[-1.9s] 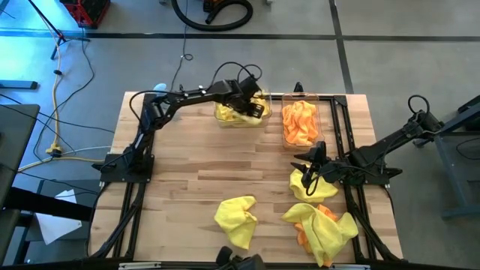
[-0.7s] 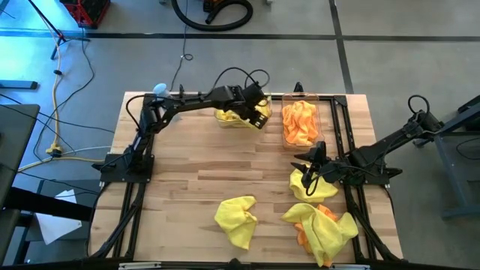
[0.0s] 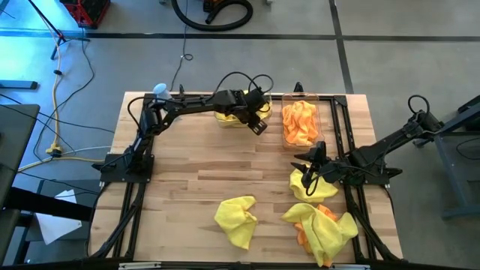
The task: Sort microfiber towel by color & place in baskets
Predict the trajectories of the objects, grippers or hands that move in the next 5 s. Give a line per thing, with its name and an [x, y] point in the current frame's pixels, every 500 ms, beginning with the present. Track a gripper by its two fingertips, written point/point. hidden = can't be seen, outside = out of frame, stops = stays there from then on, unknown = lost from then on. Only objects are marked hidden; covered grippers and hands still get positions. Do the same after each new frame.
robot's left gripper: [252, 120]/[255, 123] [253, 124]/[254, 125] [253, 125]/[253, 125] [251, 133]/[251, 133] [256, 140]/[256, 141] [252, 133]/[252, 139] [250, 125]/[250, 129] [254, 122]/[254, 122] [243, 105]/[243, 105] [232, 122]/[232, 122] [220, 148]/[220, 148]
robot's right gripper: [291, 163]/[294, 157] [291, 163]/[294, 157] [291, 163]/[294, 157] [291, 163]/[294, 157] [291, 163]/[294, 157] [292, 163]/[295, 157] [292, 163]/[295, 157] [292, 163]/[296, 156] [294, 163]/[297, 157] [293, 162]/[296, 156] [280, 152]/[283, 146]

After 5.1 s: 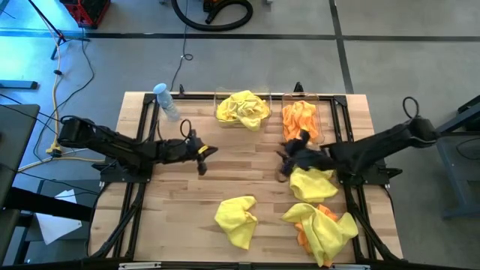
yellow microfiber towel: [236, 220] [236, 220] [236, 220] [236, 220] [236, 220] [236, 220] [236, 220] [236, 220] [238, 215] [239, 178] [237, 114]
robot's left gripper: [218, 149]/[218, 149] [217, 150]/[217, 150] [217, 150]/[217, 150] [217, 150]/[217, 150] [217, 150]/[217, 150] [216, 151]/[216, 151] [215, 153]/[215, 153] [216, 157]/[216, 157] stops
robot's right gripper: [276, 151]/[279, 144] [264, 139]/[265, 132] [257, 130]/[259, 124] [249, 117]/[250, 117] [249, 100]/[249, 100] [253, 143]/[253, 143] [248, 189]/[248, 185] [238, 213]/[236, 199] [239, 217]/[238, 211] [243, 175]/[243, 175] [247, 111]/[247, 111]

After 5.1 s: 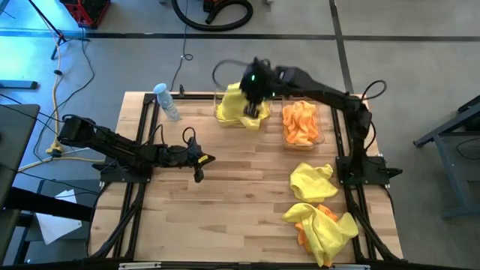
yellow microfiber towel: [236, 101] [238, 104] [239, 107] [239, 107] [239, 109] [239, 112] stops
robot's right gripper: [247, 99]/[247, 99] [243, 109]/[243, 109] [243, 115]/[243, 113] [244, 107]/[247, 102] [234, 108]/[234, 108] [233, 112]/[233, 112] [238, 101]/[238, 101] [244, 107]/[244, 107] [256, 107]/[256, 107] [232, 104]/[232, 104] [234, 113]/[234, 113]

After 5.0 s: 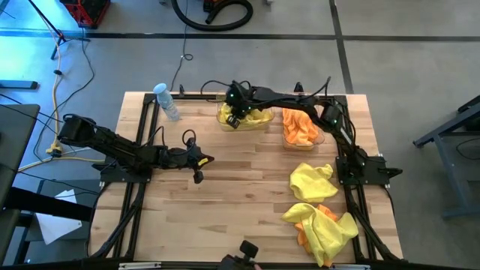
yellow microfiber towel: [242, 113] [243, 112] [243, 112] [243, 112] [245, 116] [247, 121] stops
yellow microfiber towel: [313, 183] [313, 183] [313, 183] [313, 183] [313, 183] [313, 183] [313, 183] [313, 183] [311, 182] [306, 179] [301, 176]
crumpled yellow towel: [247, 114] [247, 114] [247, 114] [247, 114] [248, 118] [249, 123] stops
clear plastic basket: [245, 113] [246, 112] [246, 112] [246, 112] [247, 116] [249, 120] stops
robot's right gripper: [234, 113]/[234, 113] [235, 114]/[238, 110] [233, 110]/[236, 105] [237, 110]/[241, 105] [244, 128]/[247, 123] [256, 141]/[259, 136] [277, 169]/[281, 165] [300, 193]/[303, 191] [313, 179]/[316, 177] [308, 184]/[318, 180] [300, 176]/[306, 173]

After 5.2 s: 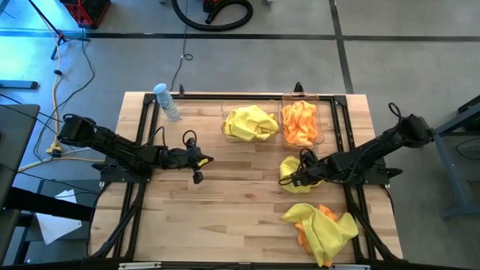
yellow microfiber towel: [299, 175] [270, 152] [251, 123] [252, 124] [251, 124] [250, 122] stops
robot's left gripper: [213, 160]/[213, 160] [213, 160]/[213, 160] [214, 157]/[214, 157] [200, 159]/[200, 159] [189, 156]/[189, 156] stops
robot's right gripper: [299, 174]/[300, 174] [274, 154]/[274, 154] [261, 117]/[261, 117] [261, 118]/[261, 118] [260, 120]/[260, 120] [250, 116]/[250, 116] [236, 121]/[236, 121] [237, 128]/[237, 127] [231, 125]/[236, 120] [236, 118]/[243, 112] [249, 136]/[255, 129]

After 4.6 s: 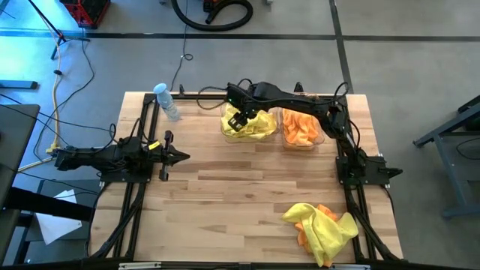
large yellow microfiber towel: [322, 229] [322, 229] [322, 229] [322, 229] [322, 229] [317, 220] [296, 184] [275, 148] [250, 102] [253, 113] [252, 121]
robot's right gripper: [240, 120]/[247, 114] [255, 140]/[261, 133] [292, 181]/[299, 178] [308, 227]/[316, 225] [315, 237]/[323, 234] [317, 235]/[318, 234] [314, 205]/[314, 205] [293, 155]/[293, 155] [262, 98]/[262, 98] [279, 106]/[279, 106] [260, 113]/[260, 113]

